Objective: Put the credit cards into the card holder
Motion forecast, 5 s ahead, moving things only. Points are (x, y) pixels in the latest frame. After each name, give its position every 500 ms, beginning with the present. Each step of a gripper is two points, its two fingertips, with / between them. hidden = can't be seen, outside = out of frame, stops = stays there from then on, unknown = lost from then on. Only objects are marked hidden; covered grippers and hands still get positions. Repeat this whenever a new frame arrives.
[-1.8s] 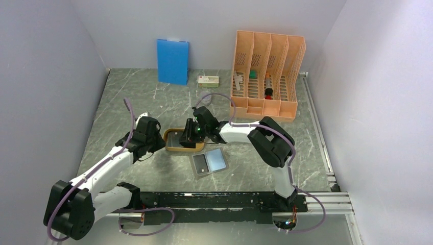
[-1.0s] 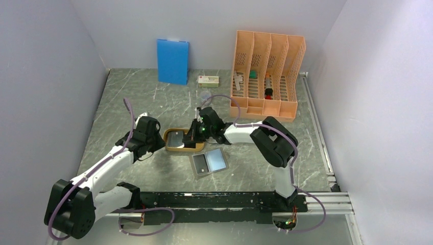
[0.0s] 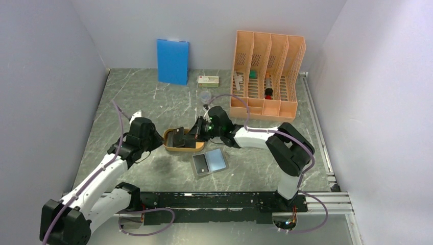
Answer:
black credit card: (179, 137) (180, 139) (181, 140) (182, 138) (183, 137) (183, 136) (184, 136) (196, 144) (220, 159) (226, 161) (226, 163)
robot's left gripper: (159, 141)/(163, 139) (164, 140)/(169, 137) (173, 138)/(177, 134) (175, 137)/(179, 134) (179, 134)/(179, 134) (180, 134)/(180, 134) (181, 132)/(181, 132) (172, 135)/(178, 132) (186, 170)/(198, 171) (186, 169)/(200, 170) (185, 168)/(193, 169)
robot's right gripper: (184, 138)/(184, 138) (185, 139)/(185, 139) (187, 141)/(187, 141) (187, 139)/(187, 139) (187, 140)/(187, 140) (186, 138)/(187, 140) (186, 136)/(186, 136) (195, 133)/(195, 133) (223, 158)/(223, 158) (229, 156)/(229, 156) (229, 160)/(229, 160)

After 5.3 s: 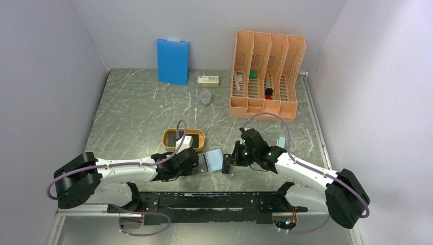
black credit card: (227, 164) (223, 167) (220, 169) (219, 170) (220, 169) (222, 168) (224, 167) (222, 168) (219, 170) (214, 167) (212, 161)
robot's left gripper: (187, 167)/(192, 168) (192, 166)/(193, 166) (192, 166)/(196, 167) (200, 158)/(209, 159) (206, 159)/(215, 161) (211, 157)/(212, 158) (210, 158)/(210, 158) (210, 158)/(210, 158) (205, 159)/(210, 159) (200, 155)/(207, 156) (192, 160)/(199, 161)
robot's right gripper: (228, 162)/(228, 162) (225, 166)/(225, 166) (222, 168)/(222, 168) (221, 168)/(221, 168) (221, 168)/(221, 168) (226, 167)/(226, 167) (228, 165)/(228, 165) (224, 166)/(224, 166) (221, 168)/(221, 168) (214, 166)/(214, 166) (206, 169)/(206, 169)

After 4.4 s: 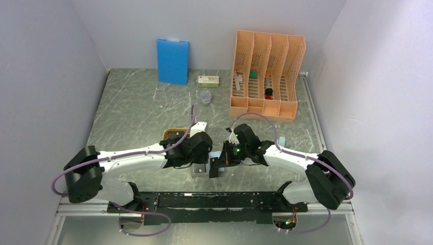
black credit card: (214, 168) (212, 162) (210, 158) (212, 158) (211, 160) (210, 162) (208, 165) (206, 167) stops
robot's left gripper: (201, 156)/(208, 157) (192, 160)/(199, 161) (185, 160)/(191, 160) (178, 166)/(183, 166) (179, 168)/(184, 167) (181, 169)/(185, 168) (182, 169)/(187, 168) (184, 168)/(188, 168) stops
robot's right gripper: (216, 166)/(216, 166) (207, 169)/(207, 169) (215, 155)/(215, 155) (214, 157)/(214, 157) (213, 158)/(213, 158) (212, 160)/(212, 160) (210, 164)/(210, 164) (207, 166)/(207, 166) (206, 167)/(206, 167) (204, 166)/(204, 166) (201, 162)/(208, 164)

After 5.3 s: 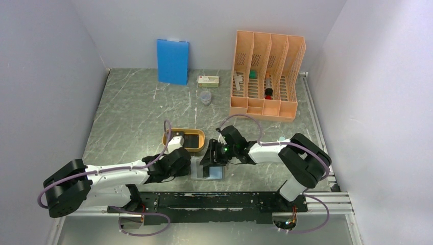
robot's left gripper: (187, 169)/(190, 168) (187, 169)/(190, 169) (183, 171)/(186, 171) (181, 171)/(183, 170) (185, 169)/(186, 169) (178, 169)/(180, 169) (163, 142)/(171, 140) (159, 148)/(167, 145) stops
robot's right gripper: (200, 164)/(207, 165) (196, 166)/(202, 168) (203, 160)/(207, 160) (207, 167)/(207, 167) (203, 168)/(203, 168) (205, 164)/(205, 164) (181, 138)/(190, 136) (177, 141)/(186, 142) (178, 141)/(183, 142) (180, 140)/(181, 141) (183, 140)/(184, 140)

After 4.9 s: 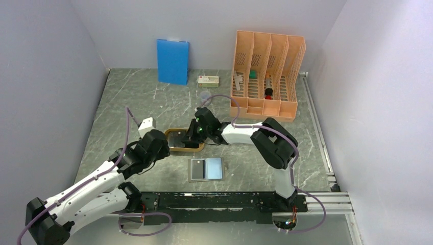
black credit card: (179, 139) (182, 138) (186, 140) (190, 142) (192, 143) (193, 145) (193, 146) (193, 146) (192, 144) (191, 139) (195, 133)
robot's left gripper: (161, 150)/(168, 147) (161, 149)/(168, 147) (159, 149)/(166, 147) (159, 143)/(167, 139) (177, 135)/(183, 135) (180, 137)/(185, 137) (180, 138)/(185, 138) (186, 140)/(189, 140) (190, 142)/(190, 142) (184, 137)/(184, 137) (175, 130)/(175, 130)
robot's right gripper: (183, 140)/(184, 140) (184, 140)/(184, 140) (185, 140)/(185, 140) (189, 141)/(189, 141) (197, 146)/(197, 146) (197, 147)/(197, 147) (198, 148)/(198, 148) (198, 149)/(198, 149) (198, 149)/(198, 149) (194, 142)/(194, 142) (195, 136)/(195, 136)

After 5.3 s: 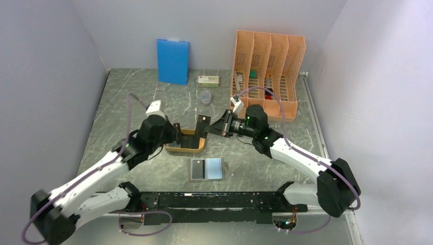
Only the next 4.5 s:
black credit card: (202, 127) (218, 143) (219, 143) (219, 144) (221, 145) (224, 148) (227, 155) (227, 167) (227, 175) (229, 174)
robot's left gripper: (177, 130)/(177, 130) (175, 130)/(175, 130) (174, 132)/(175, 131) (173, 132)/(173, 132) (165, 134)/(176, 131) (173, 139)/(189, 139) (192, 168)/(207, 173) (203, 167)/(217, 171) (204, 165)/(219, 170) (210, 167)/(217, 169)
robot's right gripper: (206, 129)/(206, 129) (221, 146)/(221, 146) (222, 146)/(222, 146) (222, 146)/(222, 146) (223, 148)/(223, 148) (227, 150)/(227, 150) (230, 158)/(230, 158) (230, 169)/(230, 169) (231, 178)/(231, 178) (233, 176)/(233, 176)

